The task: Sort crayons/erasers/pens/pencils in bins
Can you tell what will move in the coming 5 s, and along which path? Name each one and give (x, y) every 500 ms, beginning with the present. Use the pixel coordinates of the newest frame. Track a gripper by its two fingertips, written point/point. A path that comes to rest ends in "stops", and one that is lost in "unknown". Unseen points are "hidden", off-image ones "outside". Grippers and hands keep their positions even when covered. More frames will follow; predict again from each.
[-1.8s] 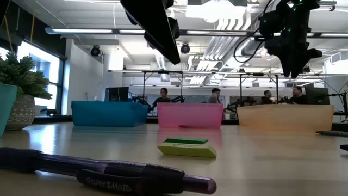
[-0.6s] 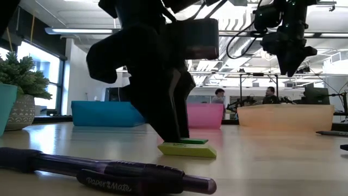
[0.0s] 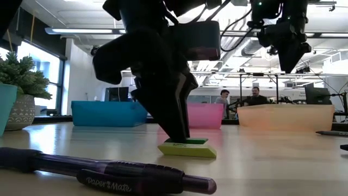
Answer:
green eraser: (186, 142) (183, 117) (178, 93) (150, 82) hidden hidden hidden hidden hidden hidden hidden
robot's left gripper: (187, 149)/(185, 152) (182, 140)/(181, 141) (179, 95)/(179, 95) (152, 77)/(153, 77) (121, 91)/(122, 92) (114, 101)/(115, 101) (112, 102)/(114, 102) (109, 97)/(113, 96) (127, 75)/(131, 70) (136, 65)/(141, 59) (137, 63)/(142, 56)
robot's right gripper: (284, 72)/(288, 74) (287, 61)/(290, 64) (288, 60)/(291, 63) (287, 60)/(290, 63) (284, 59)/(287, 62) (285, 57)/(290, 61) (294, 74)/(301, 78) (300, 77)/(308, 80) (322, 92)/(329, 94) (339, 119)/(345, 120) (344, 134)/outside

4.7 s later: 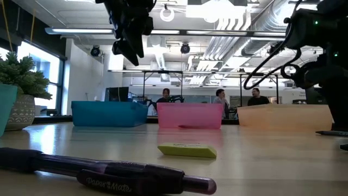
gray crayon: (334, 133) (333, 133) (333, 133) (311, 124) (261, 98) (215, 66) (195, 75) (200, 101) hidden hidden hidden
robot's left gripper: (137, 64)/(141, 57) (137, 63)/(142, 56) (125, 65)/(129, 58) (122, 64)/(124, 59) (126, 65)/(127, 60) (127, 65)/(128, 59) (126, 65)/(128, 59) (127, 63)/(127, 57) (131, 57)/(131, 49) (129, 52)/(126, 43) (127, 53)/(120, 44)
robot's right gripper: (342, 126)/outside (347, 141)/outside outside (319, 131)/(319, 131) (251, 95)/(251, 95) (214, 66)/(214, 66) (192, 72)/(193, 73) (197, 101)/(198, 101) (197, 106)/(201, 107) (198, 91)/(203, 93) (210, 67)/(215, 67)

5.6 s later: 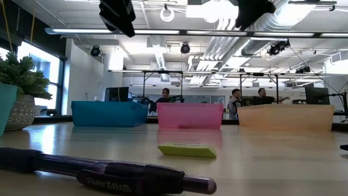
purple Paper Mate pen: (104, 172) (104, 172) (104, 172) (104, 172) (107, 170) (102, 162) (57, 71) (50, 2) hidden hidden hidden
robot's left gripper: (133, 41)/(126, 27) (116, 62)/(103, 47) (88, 108)/(60, 104) (70, 157)/(22, 174) (69, 184)/outside (48, 182)/(43, 184) outside outside outside outside outside
robot's right gripper: (236, 30)/(241, 32) (251, 26)/(255, 28) (252, 28)/(257, 29) (253, 28)/(257, 29) (253, 28)/(257, 29) (254, 28)/(258, 30) (256, 28)/(260, 30) (256, 29)/(260, 30) (256, 29)/(260, 30) (249, 10)/(253, 16) (233, 6)/(235, 14)

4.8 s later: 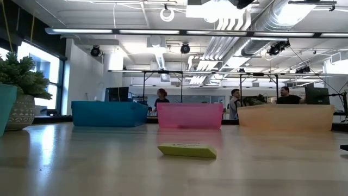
yellow eraser: (187, 150) (187, 150) (187, 150) (187, 150) (187, 150) (187, 150) (187, 150) (187, 150) (188, 149) (189, 149) (186, 143)
robot's right gripper: (239, 1)/(241, 9) (228, 19)/(230, 28) (225, 38)/(229, 47) (188, 8)/(197, 32) outside/(175, 14) (182, 38)/(191, 59) (194, 101)/(196, 106) (192, 154)/(192, 147) (199, 160)/(201, 156) (203, 161)/(206, 159) (194, 151)/(198, 150)

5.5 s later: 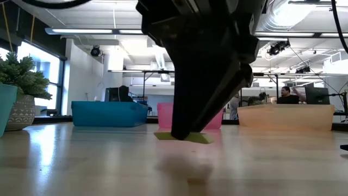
yellow eraser: (184, 137) (145, 75) (121, 16) hidden hidden hidden hidden hidden hidden (112, 59) (114, 79)
robot's left gripper: outside outside (13, 19)/outside (72, 1)/outside outside outside outside outside (106, 38)/(106, 38) (117, 57)/(117, 57) (118, 75)/(118, 75)
robot's right gripper: (184, 134)/(190, 135) (145, 78)/(153, 82) (123, 17)/(131, 24) outside outside outside outside outside outside (159, 2)/(168, 7) (192, 22)/(195, 22)

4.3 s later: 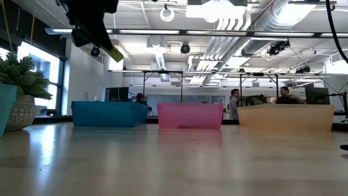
yellow eraser: (111, 51) (113, 71) (115, 91) hidden hidden hidden hidden hidden hidden hidden hidden
robot's left gripper: (111, 51)/(111, 51) (119, 66)/(119, 66) (115, 89)/(116, 89) (115, 95)/(118, 94) (110, 92)/(119, 91) (112, 69)/(118, 67) (109, 54)/(112, 49) (96, 38)/(95, 27) (77, 26)/(73, 10) (75, 24)/(71, 9) (74, 25)/(73, 9)
robot's right gripper: outside/(154, 0) (180, 13)/(185, 14) (197, 28)/(199, 28) (201, 29)/(203, 29) (221, 44)/(223, 44) (239, 54)/(243, 56) (269, 61)/(274, 64) (343, 64)/outside outside outside outside

